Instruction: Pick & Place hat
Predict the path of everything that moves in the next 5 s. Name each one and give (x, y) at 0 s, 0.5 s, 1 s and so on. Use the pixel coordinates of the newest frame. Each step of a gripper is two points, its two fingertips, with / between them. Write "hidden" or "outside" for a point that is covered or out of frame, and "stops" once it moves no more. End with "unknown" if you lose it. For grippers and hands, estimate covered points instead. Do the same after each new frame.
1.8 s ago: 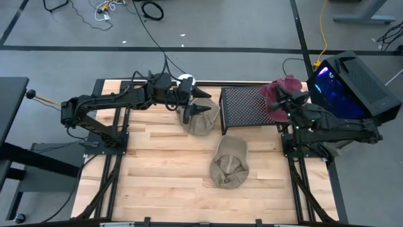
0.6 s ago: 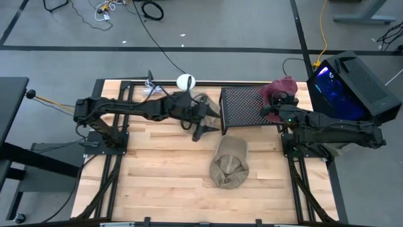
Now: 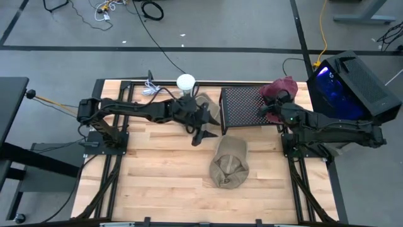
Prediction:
tan baseball cap: (229, 162) (229, 162) (229, 162) (230, 160) (231, 158) (232, 157) (230, 158) (219, 147) (210, 136) (208, 131) (207, 130)
left gripper: (219, 136)/(220, 125) (211, 152)/(215, 143) (212, 166)/(217, 158) (216, 171)/(219, 166) (218, 170)/(221, 165) (219, 169)/(221, 165) (216, 166)/(217, 165) (208, 145)/(209, 144) (202, 126)/(202, 125) (200, 124)/(201, 123) (198, 126)/(199, 125)
right gripper: (257, 116)/(263, 98) (254, 124)/(252, 101) (240, 137)/(235, 124) (230, 141)/(229, 139) (230, 144)/(230, 143) (230, 145)/(230, 143) (230, 145)/(230, 143) (232, 147)/(232, 140) (230, 145)/(232, 132) (223, 136)/(227, 125) (224, 137)/(226, 131)

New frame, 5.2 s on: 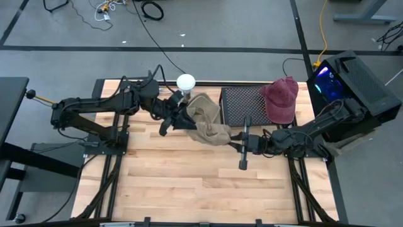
tan baseball cap: (209, 132) (215, 162) (226, 167) (224, 158) (222, 155) (221, 157) (215, 159) (198, 168) (219, 131) (220, 113) (224, 105)
left gripper: (196, 129)/(197, 128) (195, 138)/(201, 127) (193, 153)/(200, 141) (217, 161)/(220, 151) (220, 158)/(222, 148) (217, 157)/(218, 150) (210, 160)/(211, 158) (204, 161)/(206, 160) (220, 125)/(220, 124) (225, 105)/(225, 103) (231, 96)/(231, 95)
right gripper: (228, 143)/(229, 138) (232, 161)/(232, 159) (230, 167)/(230, 166) (227, 158)/(227, 157) (225, 154)/(225, 153) (224, 154)/(224, 153) (223, 153)/(223, 151) (222, 147)/(222, 139) (229, 140)/(229, 130) (228, 136)/(228, 127) (228, 137)/(228, 128)

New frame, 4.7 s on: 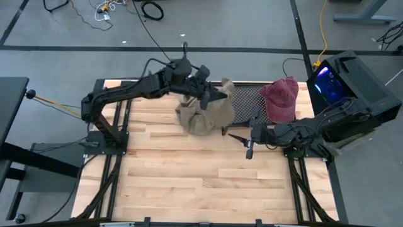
tan baseball cap: (220, 105) (227, 105) (235, 105) (239, 106) stops
left gripper: (227, 96)/(227, 95) (234, 95)/(234, 94) (241, 94)/(241, 93) (245, 98)/(245, 96) (245, 101)/(245, 99) (242, 102)/(243, 100) (240, 102)/(240, 101) (238, 102)/(238, 100) (236, 100)/(236, 98) stops
right gripper: (227, 134)/(228, 125) (228, 139)/(229, 130) (228, 143)/(230, 135) (227, 145)/(228, 136) (227, 143)/(227, 133) (227, 137)/(227, 128) (227, 132)/(226, 123) (227, 128)/(228, 121) (228, 126)/(230, 121) (227, 125)/(230, 120) (227, 123)/(228, 119)

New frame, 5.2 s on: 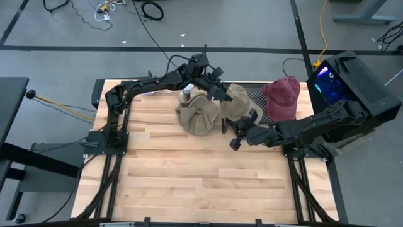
left gripper: (232, 100)/(233, 99) (233, 104)/(234, 103) (232, 107)/(233, 106) (230, 105)/(231, 102) (226, 101)/(228, 95) (225, 98)/(228, 88) (230, 104)/(229, 91) (224, 112)/(224, 100) (216, 118)/(218, 107) (207, 125)/(210, 114) (198, 132)/(203, 120)
right gripper: (227, 122)/(227, 119) (227, 114)/(229, 111) (230, 109)/(231, 107) (233, 108)/(235, 107) (232, 110)/(234, 107) (226, 113)/(229, 111) (245, 112)/(244, 107) (270, 100)/(267, 94) (278, 92)/(275, 87) (280, 88)/(276, 84) (281, 85)/(277, 81)

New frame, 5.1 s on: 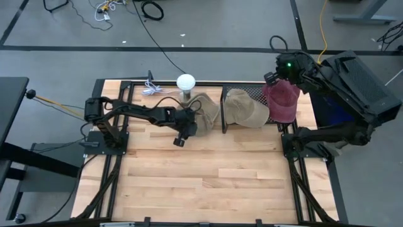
tan baseball cap: (198, 114) (198, 114) (198, 113) (199, 122) (200, 146) (205, 148) (206, 148) (206, 148) (205, 149) (205, 156) (214, 165)
left gripper: (196, 133)/(201, 122) (195, 131)/(199, 123) (195, 128)/(197, 124) (192, 136)/(193, 134) (186, 159)/(188, 158) (196, 156)/(198, 154) (198, 155)/(200, 154) (200, 154)/(201, 153) (201, 152)/(203, 151) (201, 151)/(203, 150) (201, 149)/(206, 147)
right gripper: (281, 84)/(277, 81) (276, 86)/(272, 83) (272, 89)/(268, 86) (265, 93)/(261, 89) (254, 98)/(251, 94) (235, 100)/(234, 98) (225, 134)/(225, 132) (222, 153)/(220, 146) (210, 154)/(207, 140) (208, 152)/(209, 144) (217, 158)/(218, 155)

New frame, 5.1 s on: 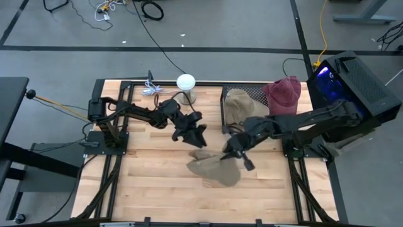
tan baseball cap: (216, 167) (225, 163) (234, 163) (234, 164) (231, 157) (232, 149) (225, 143) (225, 131) (228, 121) (232, 113) (236, 113)
left gripper: (201, 148)/(207, 146) (204, 151)/(207, 144) (195, 150)/(206, 146) (211, 143)/(224, 133) (205, 160)/(215, 148) (216, 151)/(218, 149) (214, 139)/(216, 137) (216, 127)/(217, 126) (222, 119)/(223, 118) (227, 111)/(228, 109) (233, 109)/(234, 108)
right gripper: (220, 160)/(220, 158) (232, 158)/(232, 156) (244, 157)/(245, 155) (243, 156)/(244, 154) (239, 144)/(239, 143) (235, 136)/(235, 134) (234, 124)/(234, 122) (243, 111)/(248, 97) (247, 100)/(253, 85) (236, 111)/(240, 96) (236, 117)/(239, 103)

